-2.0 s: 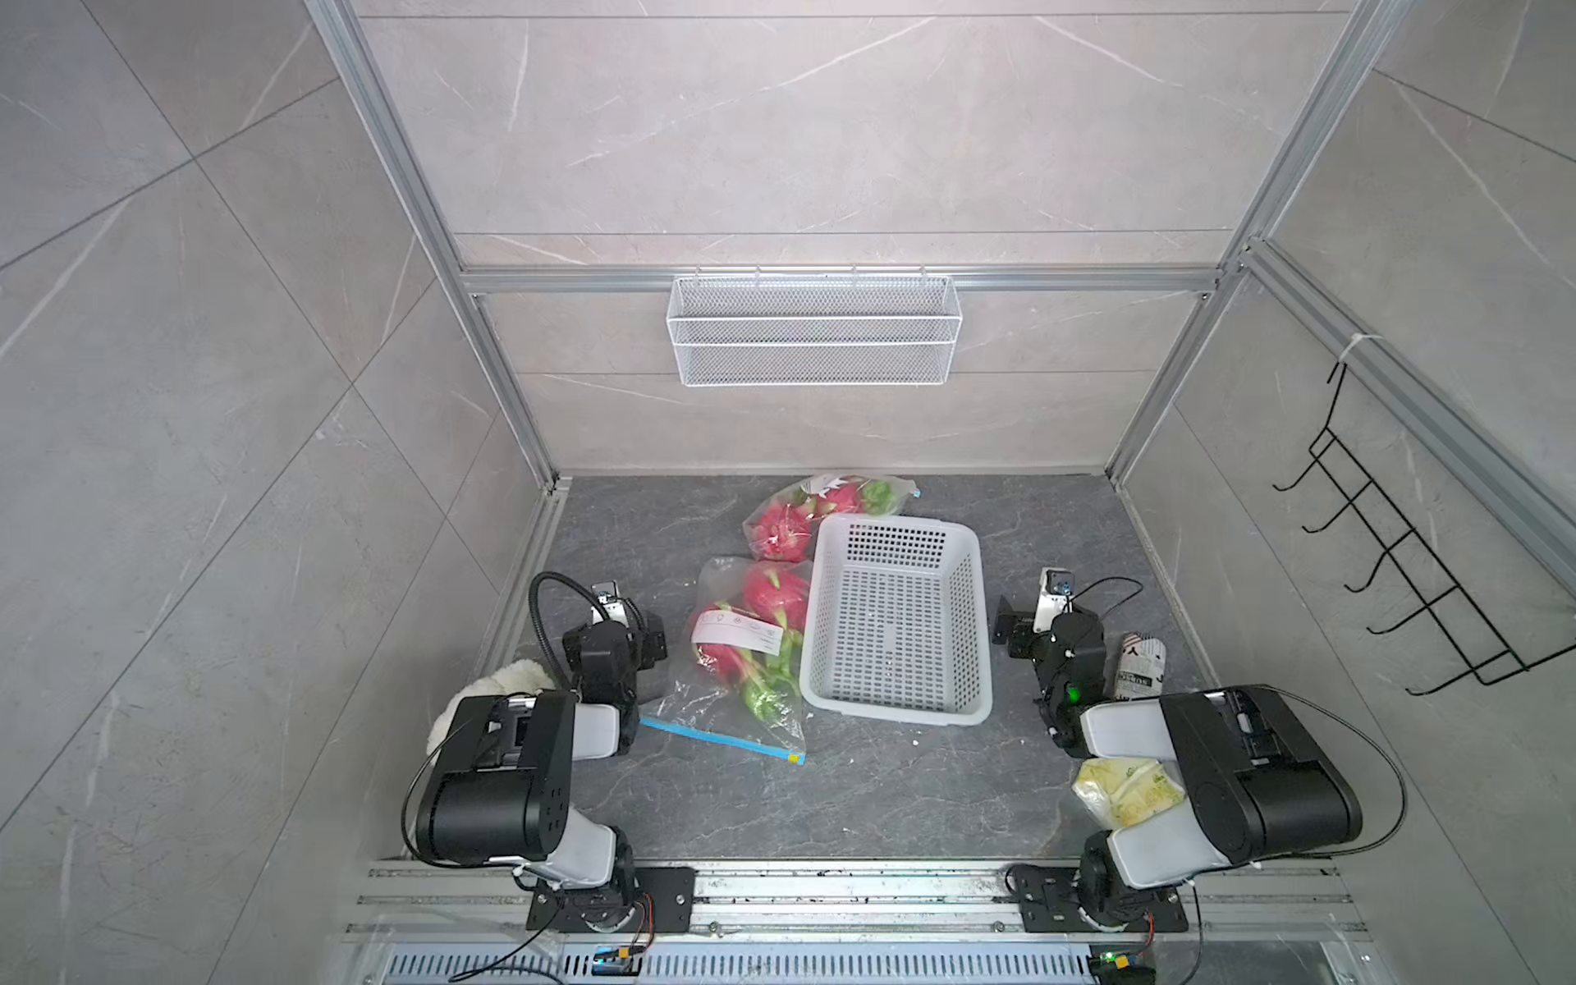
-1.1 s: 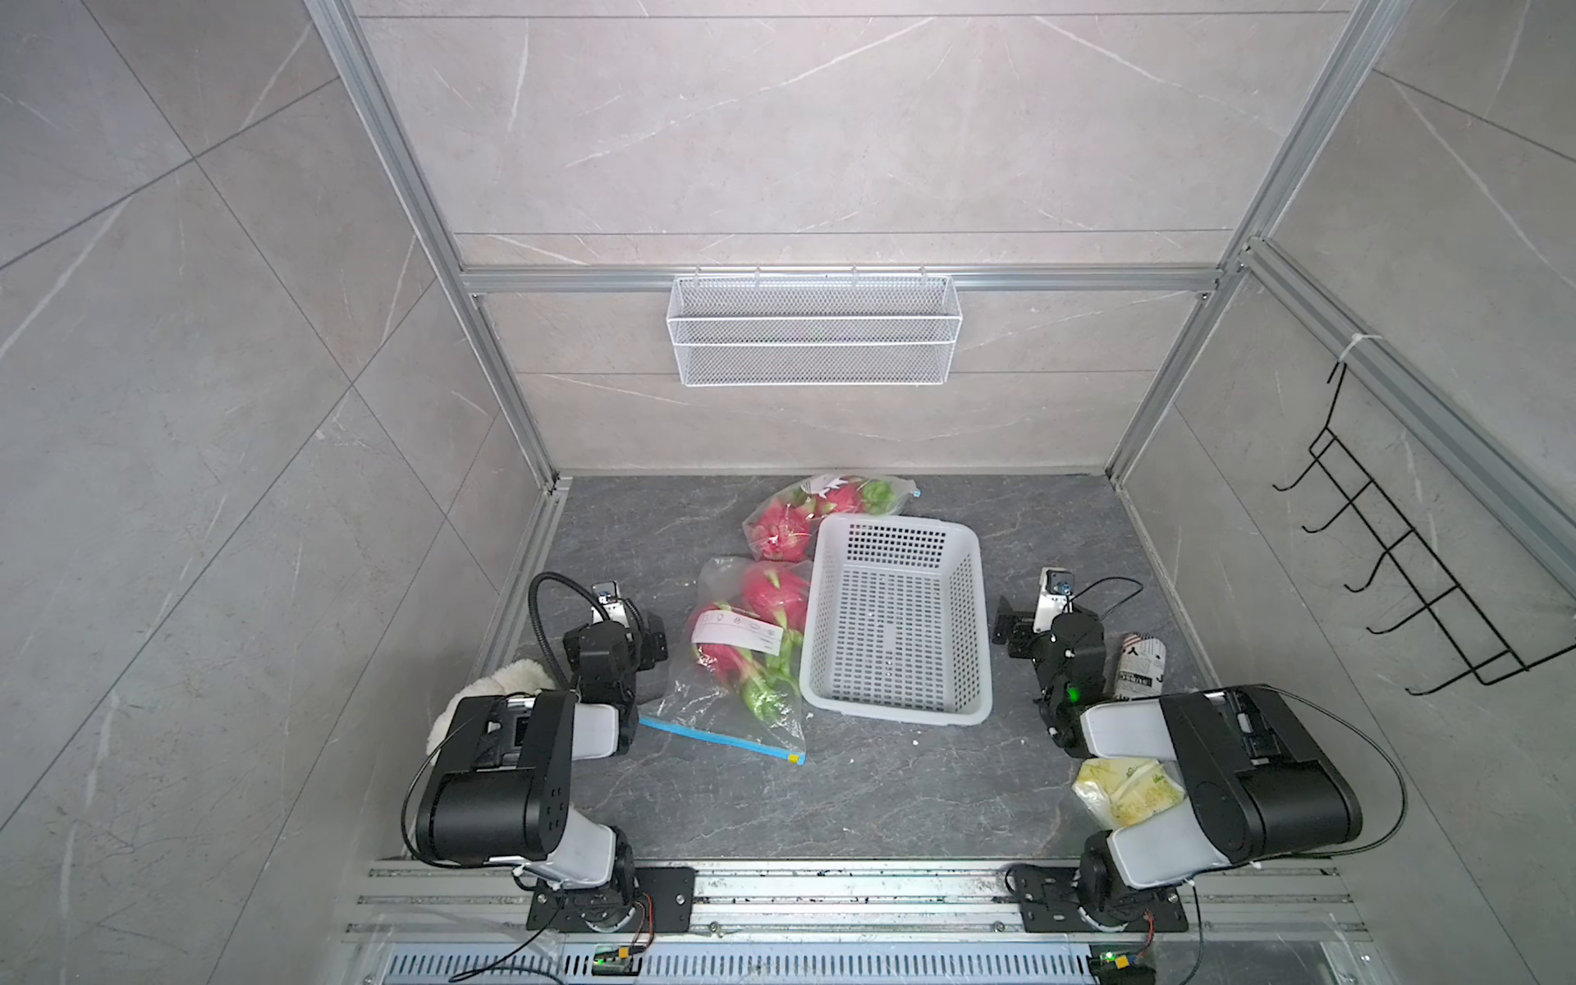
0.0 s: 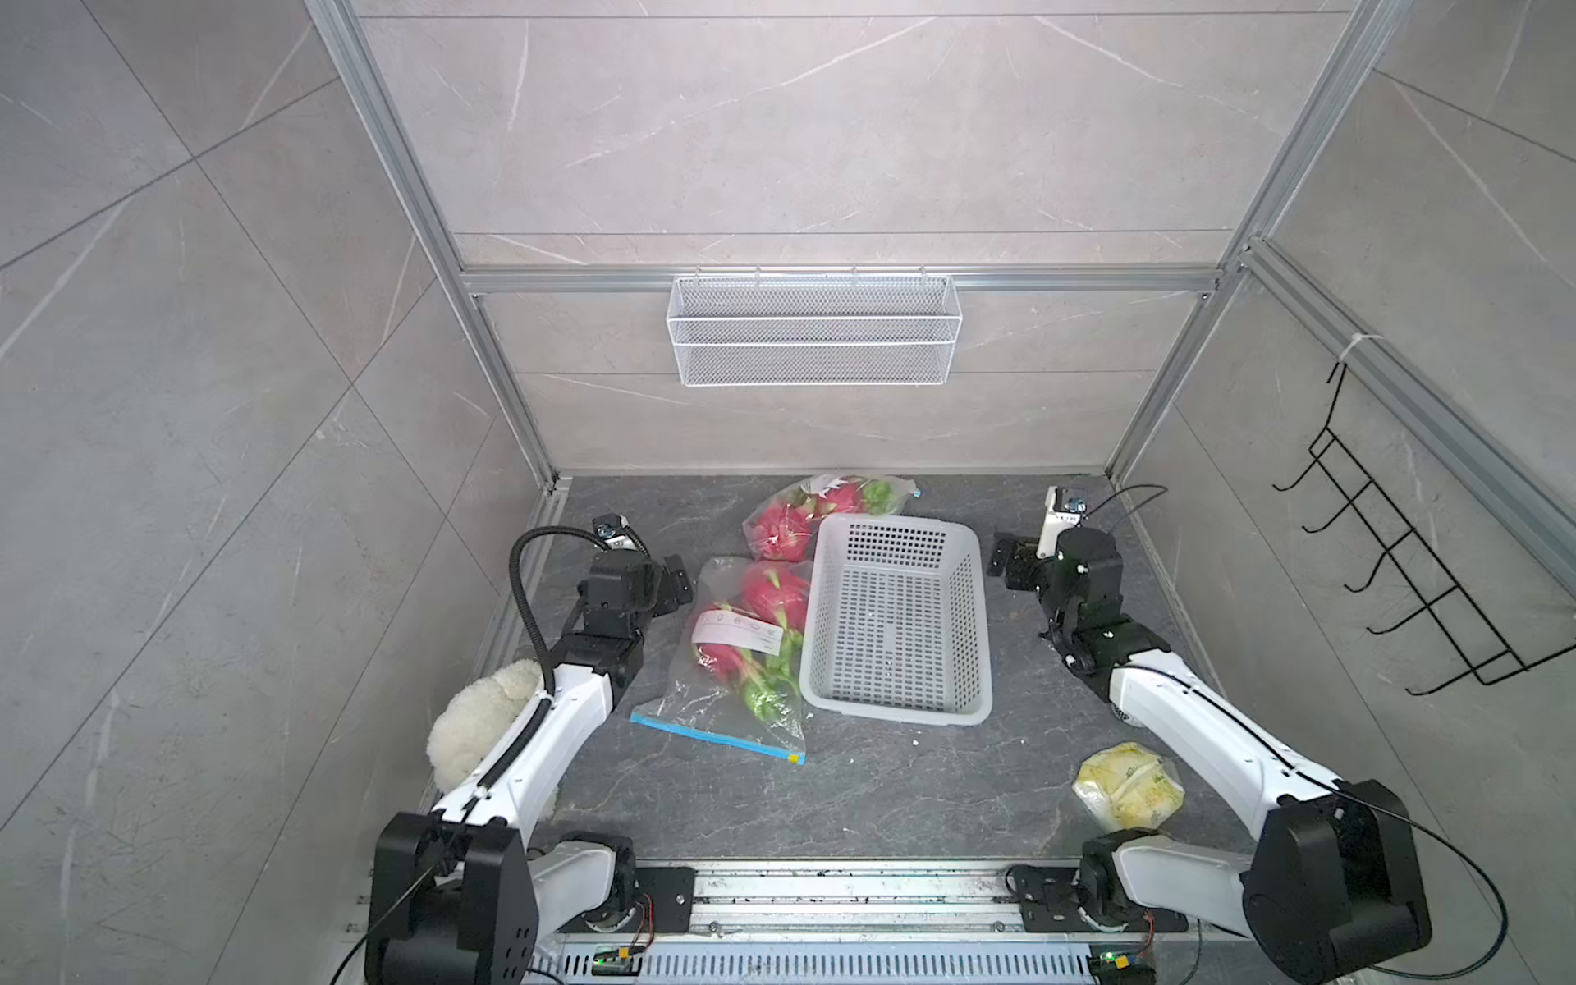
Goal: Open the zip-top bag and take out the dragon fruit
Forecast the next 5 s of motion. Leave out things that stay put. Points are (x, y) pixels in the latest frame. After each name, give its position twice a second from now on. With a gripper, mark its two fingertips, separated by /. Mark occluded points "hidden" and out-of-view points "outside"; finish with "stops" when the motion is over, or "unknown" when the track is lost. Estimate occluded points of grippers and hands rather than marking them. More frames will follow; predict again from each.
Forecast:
clear zip-top bag of dragon fruit with blue zipper: (741, 655) (741, 655) (741, 655) (741, 653) (741, 649) (735, 616) (730, 610) (726, 611) (722, 607) (709, 590) (699, 586)
robot's left gripper: (620, 574)/(680, 558) (648, 614)/(701, 594) (654, 641)/(704, 617) (649, 642)/(698, 619) (653, 642)/(702, 620) (649, 618)/(700, 598) (678, 663)/(692, 612) (694, 639)/(694, 630) (681, 615)/(681, 615) (678, 571)/(679, 571) (694, 569)/(694, 568)
robot's right gripper: (997, 530)/(1062, 536) (895, 608)/(950, 599) (787, 742)/(837, 720) (776, 740)/(814, 740) (776, 719)/(785, 721) (729, 640)/(730, 640) (734, 613)/(735, 614) (736, 630)/(737, 630) (739, 630)/(787, 617) (742, 644)/(769, 583) (716, 628)/(736, 569)

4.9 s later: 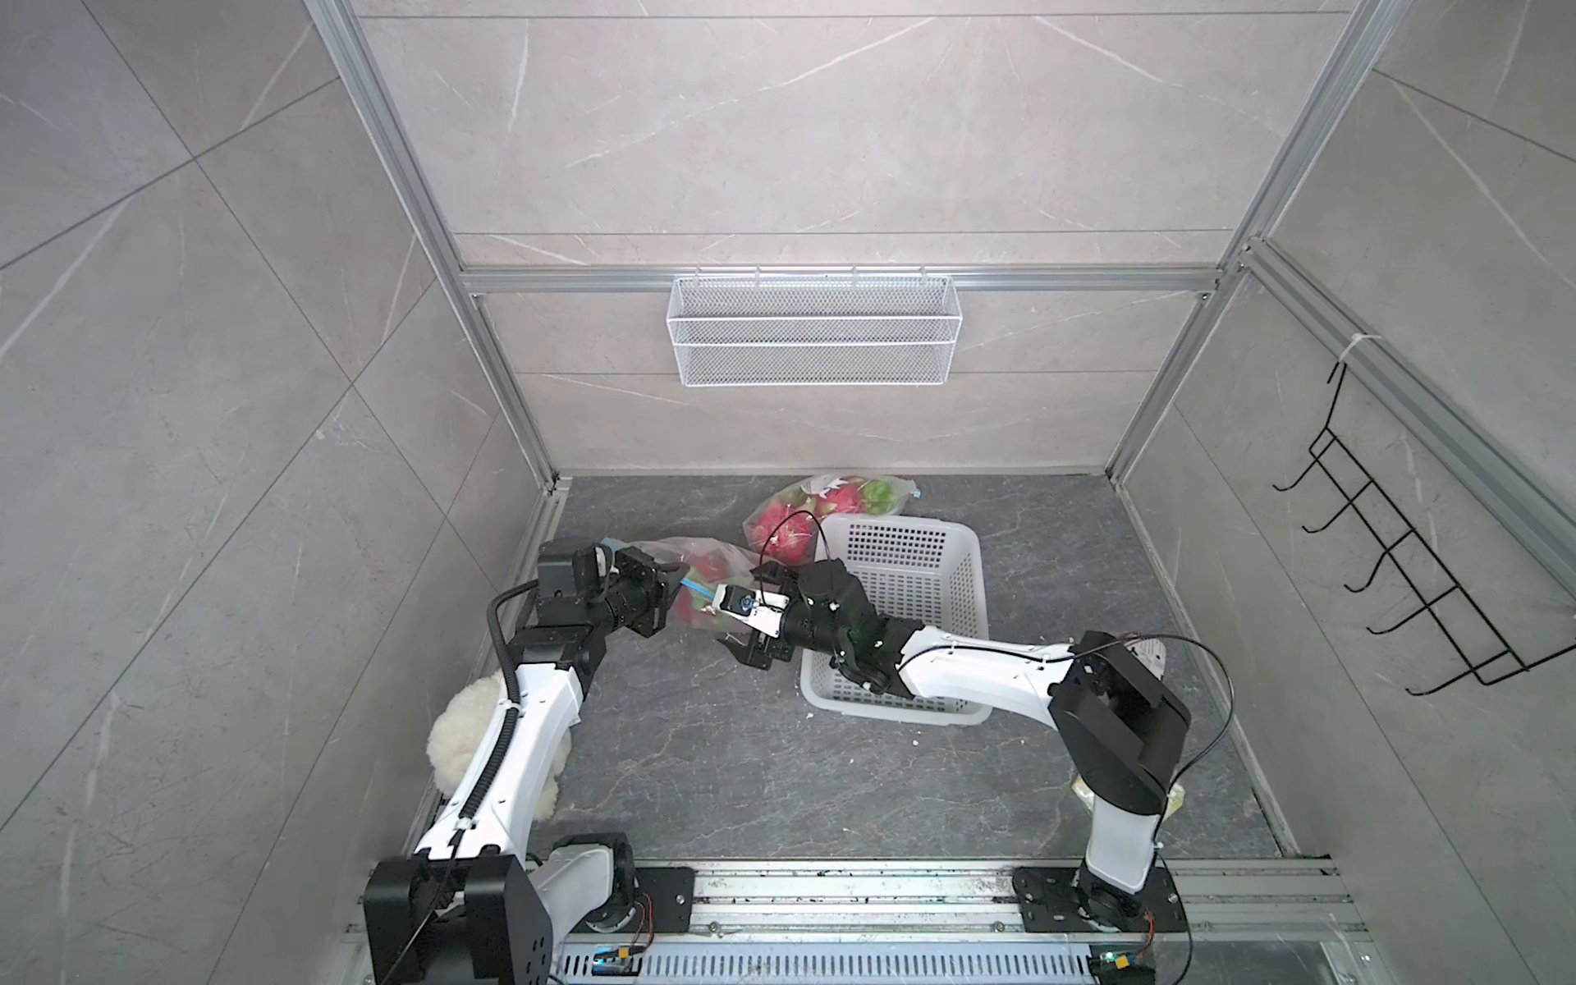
clear zip-top bag of dragon fruit with blue zipper: (699, 586) (699, 586) (699, 588) (707, 601) (707, 608) (707, 592) (713, 595) (721, 576) (727, 564) stops
robot's left gripper: (691, 567)/(692, 567) (683, 570)/(683, 570) (681, 572)/(681, 571) (666, 591)/(676, 538) (703, 647)/(702, 608) (696, 607)/(695, 559) (653, 574)/(666, 533) (717, 576)/(767, 579) (699, 581)/(765, 590) (717, 537)/(770, 543) (744, 543)/(744, 543)
robot's right gripper: (720, 637)/(740, 575) (710, 597)/(737, 540) (713, 585)/(716, 576) (706, 597)/(707, 596) (707, 603)/(707, 602) (715, 579)/(716, 578) (707, 492)/(709, 492) (709, 520)/(710, 520) (720, 520)/(722, 520) (731, 519)/(733, 519) (724, 524)/(763, 526)

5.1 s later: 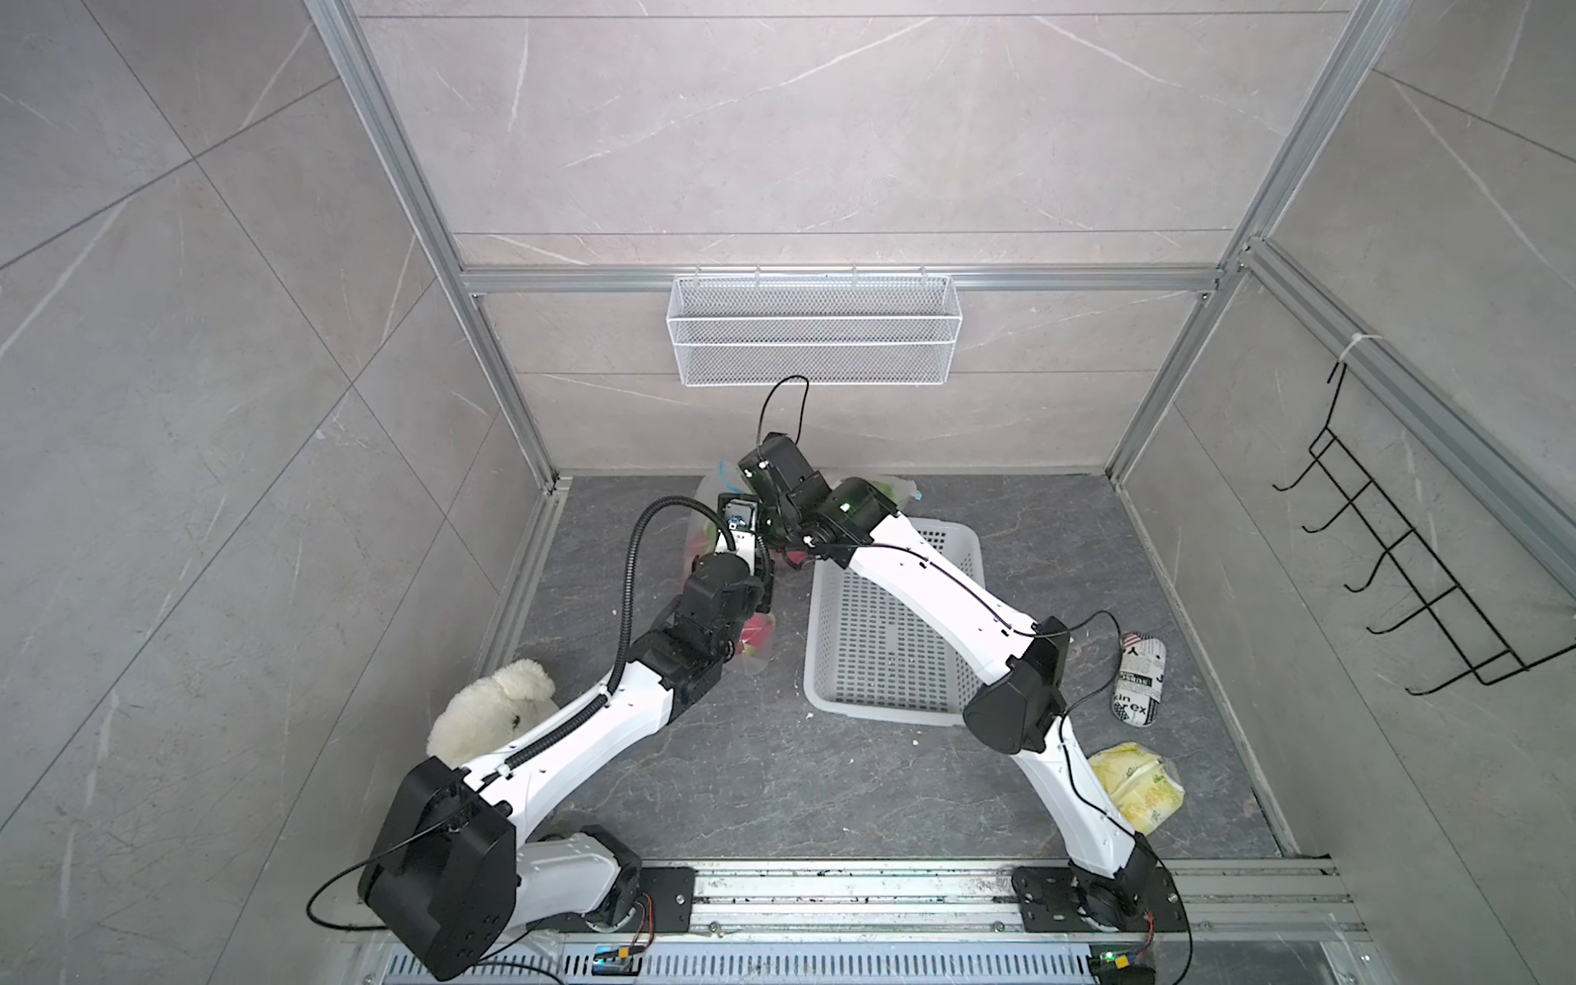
clear zip-top bag of dragon fruit with blue zipper: (731, 569) (753, 603) (725, 608) (734, 596) (750, 607) (746, 616) (749, 618) (749, 618) (742, 602) stops
robot's left gripper: (748, 542)/(749, 542) (749, 548)/(749, 548) (709, 542)/(709, 542) (720, 536)/(720, 536) (717, 571)/(717, 571) (721, 572)/(721, 572) (729, 576)/(729, 576) (729, 576)/(729, 576) (705, 547)/(705, 547) (671, 512)/(718, 551) (689, 492)/(716, 528)
robot's right gripper: (717, 522)/(777, 525) (774, 501)/(839, 489) (775, 527)/(824, 497) (767, 577)/(792, 549) (776, 558)/(786, 517) (738, 511)/(737, 467) (731, 547)/(724, 513) (726, 539)/(724, 531) (725, 525)/(724, 520) (726, 515)/(726, 510) (728, 539)/(728, 534)

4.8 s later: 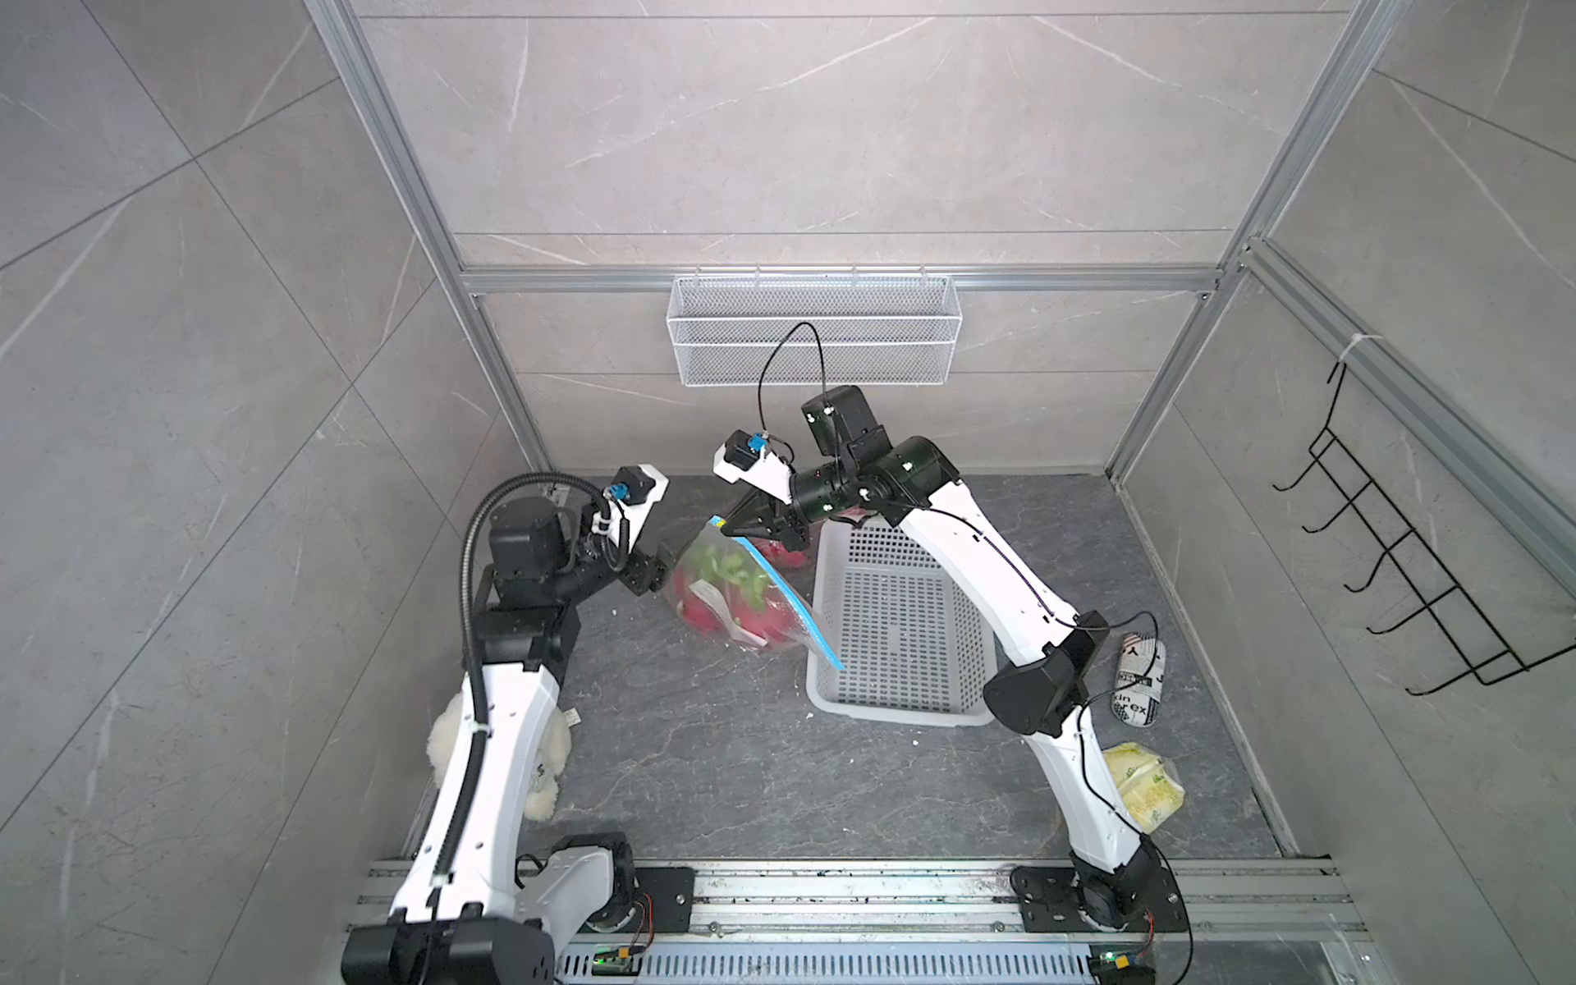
robot's left gripper: (664, 497)/(702, 534) (705, 521)/(725, 559) (718, 530)/(729, 557) (737, 543)/(738, 543) stops

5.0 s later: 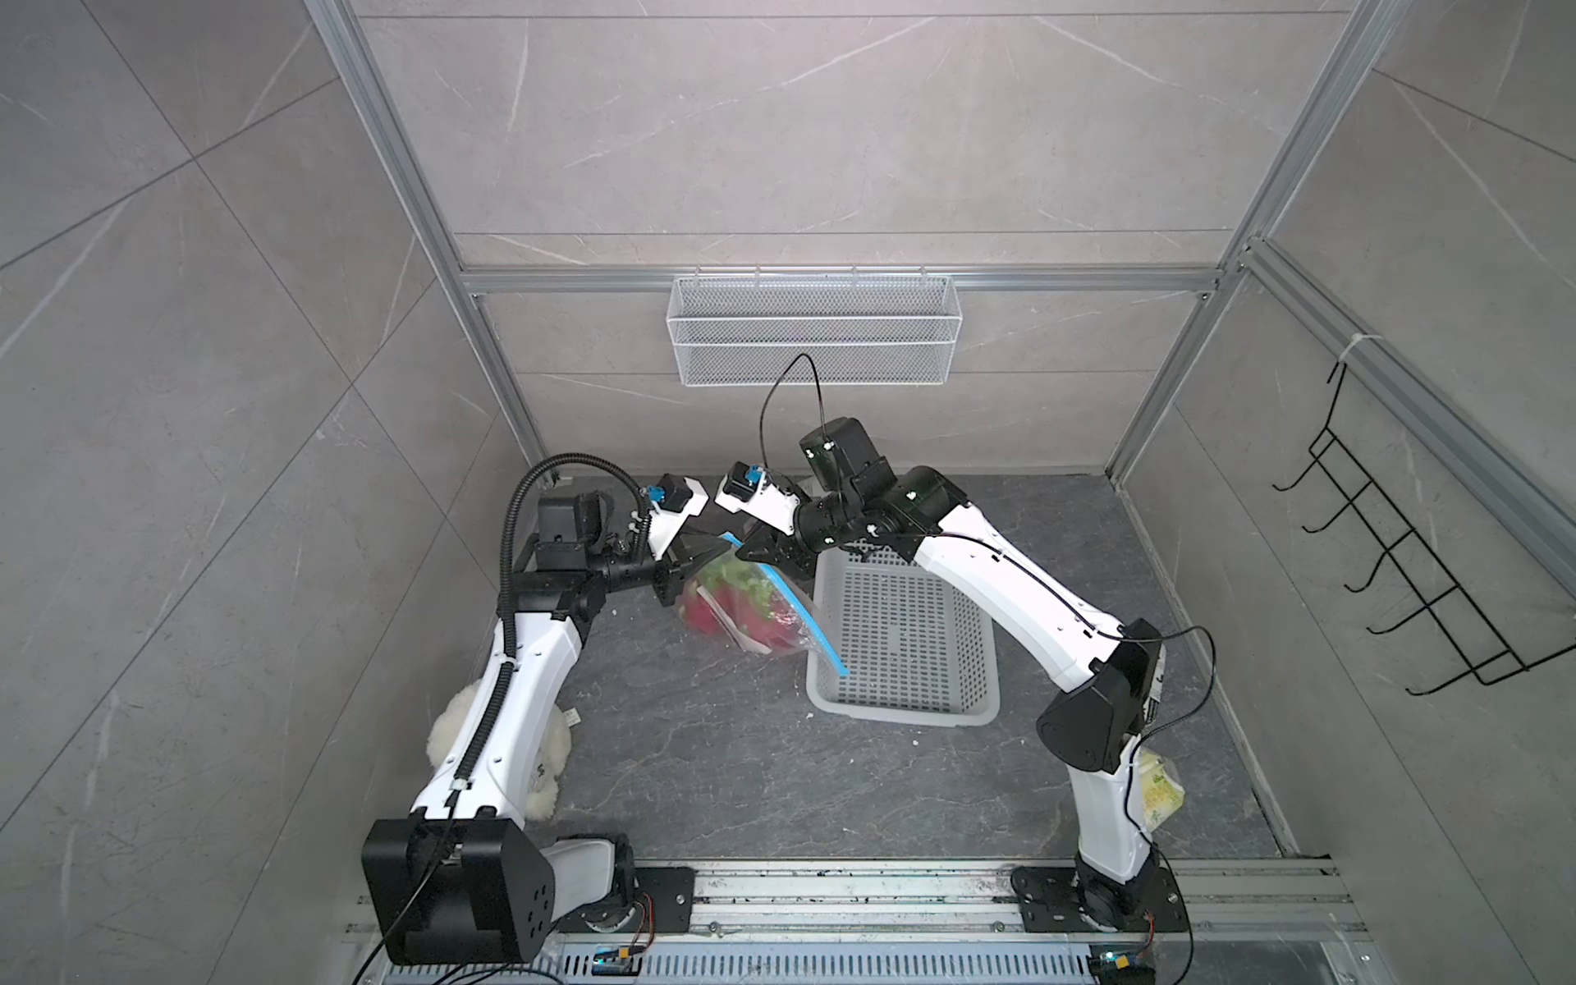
robot's left gripper: (730, 545)/(730, 545) (721, 536)/(721, 536) (706, 520)/(706, 520) stops
robot's right gripper: (740, 557)/(742, 549) (757, 586)/(759, 579) (792, 629)/(795, 622) (799, 634)/(806, 621) (764, 585)/(773, 571) (765, 568)/(771, 559) (766, 580)/(771, 572) (768, 586)/(772, 582) (782, 600)/(785, 595) (802, 621)/(805, 617) (813, 637)/(817, 631)

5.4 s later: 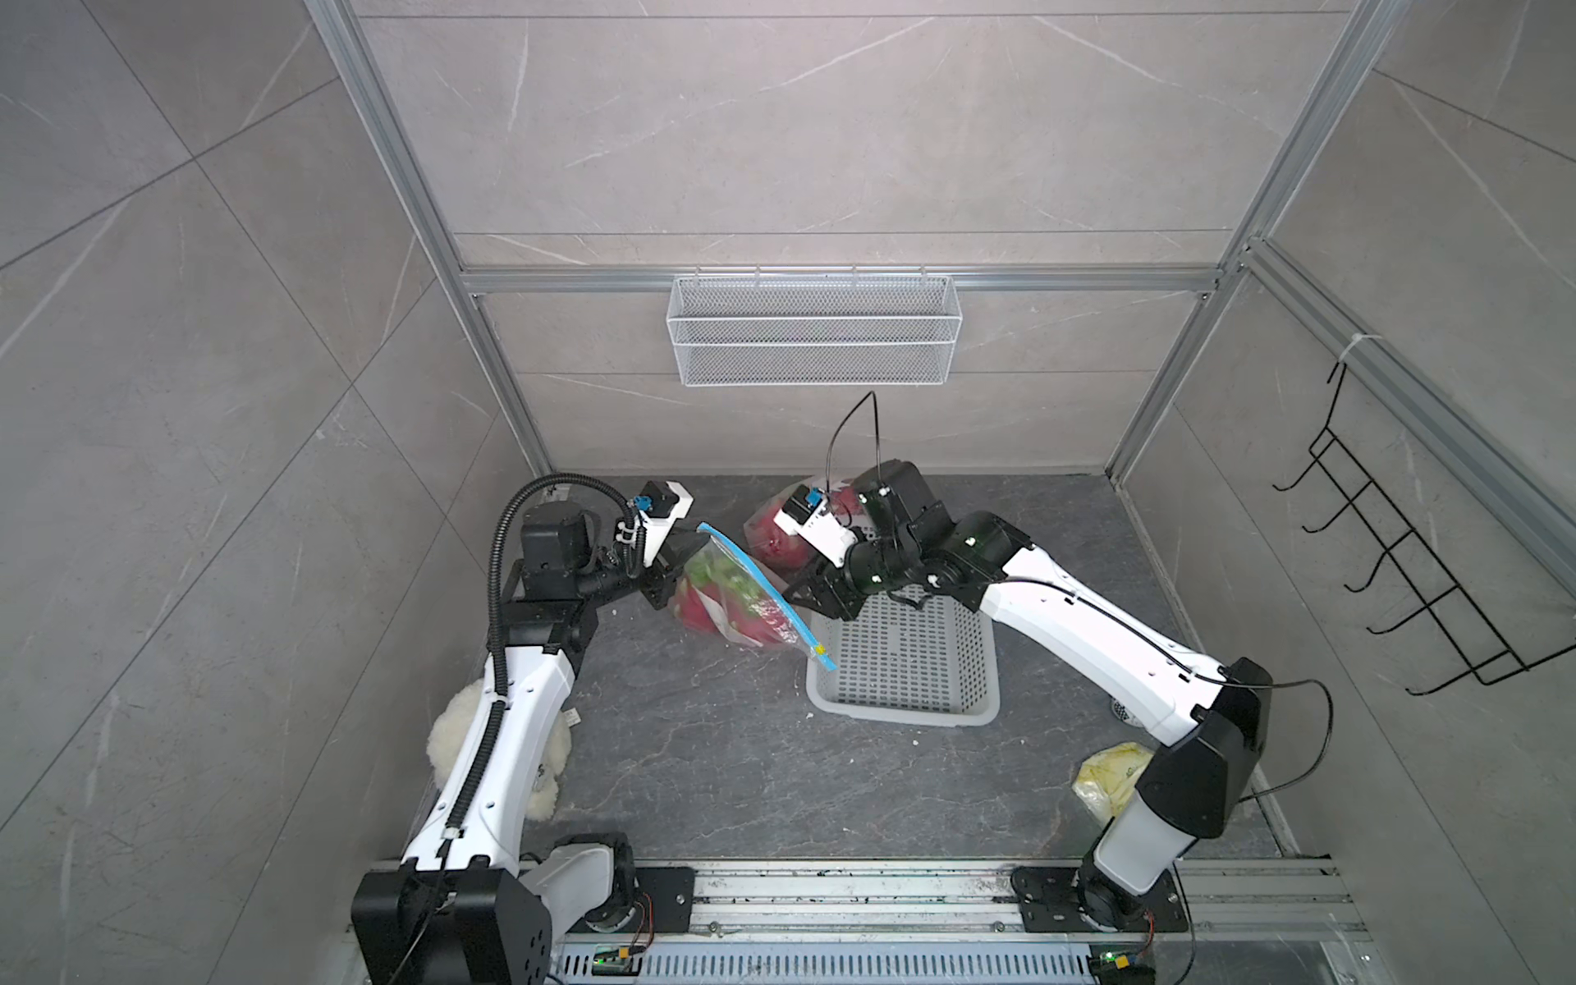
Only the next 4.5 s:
robot's left gripper: (710, 537)/(710, 537) (714, 548)/(714, 548) (653, 515)/(707, 534) (676, 582)/(710, 561) (707, 573)/(725, 558) (724, 572)/(724, 572) (718, 574)/(718, 574) (720, 574)/(720, 574) (702, 569)/(702, 569) (684, 567)/(684, 567)
robot's right gripper: (787, 600)/(799, 582) (751, 595)/(761, 580) (735, 592)/(739, 588) (724, 575)/(729, 573) (725, 575)/(730, 574) (723, 577)/(737, 573) (755, 562)/(774, 554) (749, 588)/(756, 586) (757, 587)/(758, 587) (778, 584)/(780, 583)

